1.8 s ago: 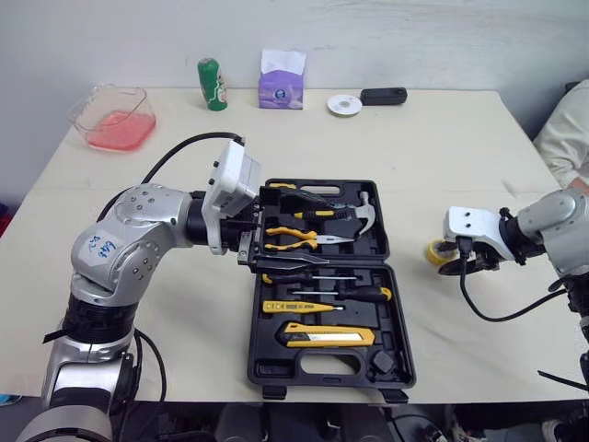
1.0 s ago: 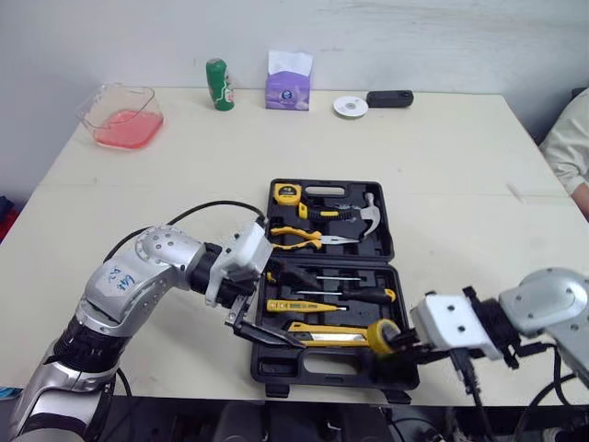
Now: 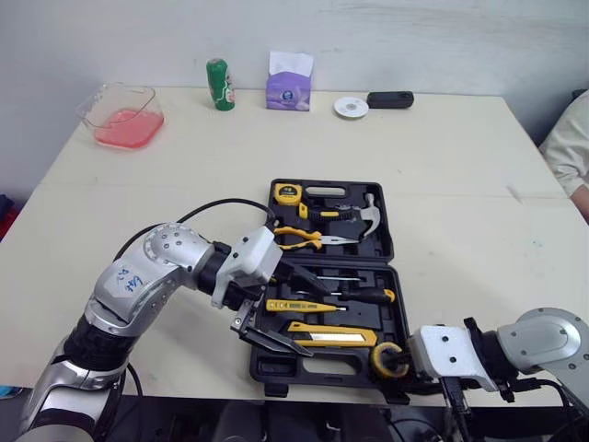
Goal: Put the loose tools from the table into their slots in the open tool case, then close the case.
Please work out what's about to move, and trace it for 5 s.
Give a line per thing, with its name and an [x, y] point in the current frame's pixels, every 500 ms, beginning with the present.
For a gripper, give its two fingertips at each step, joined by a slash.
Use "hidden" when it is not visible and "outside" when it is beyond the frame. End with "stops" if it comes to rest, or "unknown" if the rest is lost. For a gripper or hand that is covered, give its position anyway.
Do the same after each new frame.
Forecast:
left gripper: [314, 355]/[331, 295] [315, 354]/[332, 294] [314, 354]/[331, 294] [293, 328]/[309, 275] [251, 276]/[251, 255] [265, 262]/[268, 254] [269, 260]/[272, 254] [271, 253]/[274, 247] [275, 244]/[277, 238] [278, 236]/[279, 230] [279, 235]/[280, 229]
right gripper: [384, 386]/[385, 359] [373, 362]/[372, 346] [375, 367]/[376, 359] [378, 350]/[379, 343] [415, 286]/[416, 281] [401, 266]/[402, 261] [402, 264]/[403, 259] [401, 253]/[402, 248] [398, 239]/[399, 235] [390, 230]/[391, 226] [372, 236]/[373, 231]

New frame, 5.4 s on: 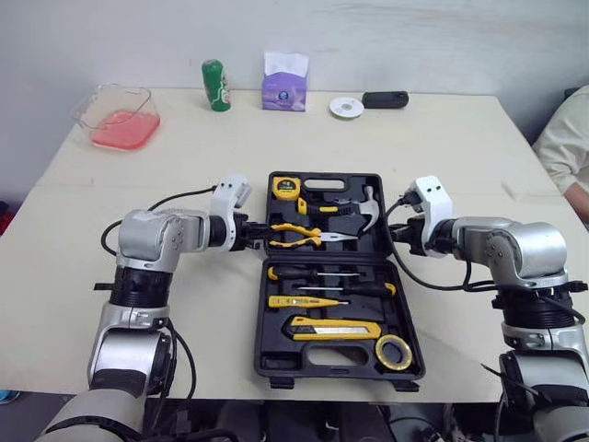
yellow tape roll: [394, 352] [394, 332] [369, 292] [359, 298] hidden hidden hidden hidden hidden hidden hidden
black plastic tool case: [334, 279] [336, 255] [327, 207] [319, 257] [322, 266] [319, 266] [333, 265] [341, 269] [348, 273] stops
left gripper: [278, 234]/[278, 227] [276, 220]/[276, 213] [262, 185]/[257, 174] [230, 235]/[215, 204] [187, 260]/[161, 237] [243, 206]/[237, 198] [277, 208]/[278, 203] [328, 230]/[329, 226] [384, 255]/[385, 250] [399, 265]/[401, 260] [395, 266]/[397, 262]
right gripper: [375, 235]/[375, 229] [377, 220]/[378, 214] [385, 194]/[389, 181] [397, 260]/[408, 218] [432, 347]/[442, 299] [389, 348]/[391, 334] [379, 328]/[381, 322] [398, 323]/[400, 317] [422, 322]/[424, 317] [417, 308]/[419, 304] [413, 305]/[415, 300]

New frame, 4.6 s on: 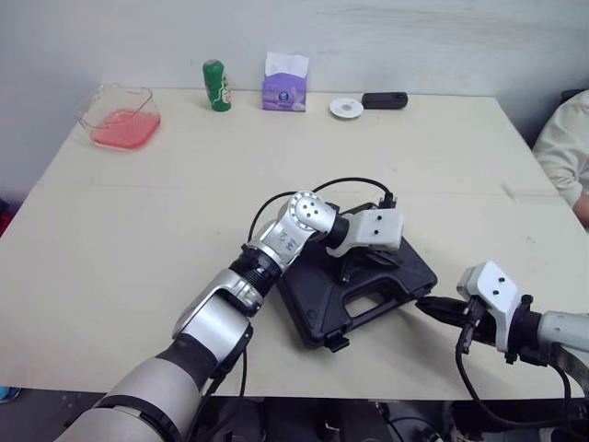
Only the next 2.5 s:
left gripper: [399, 266]/[402, 262] [394, 266]/[396, 262] [344, 302]/[346, 297] [316, 330]/[320, 325] [319, 318]/[322, 313] [318, 303]/[321, 298]
right gripper: [415, 305]/[417, 300] [412, 305]/[414, 300] [373, 340]/[375, 333] [336, 356]/[337, 349] [340, 340]/[341, 333] [352, 329]/[352, 322]

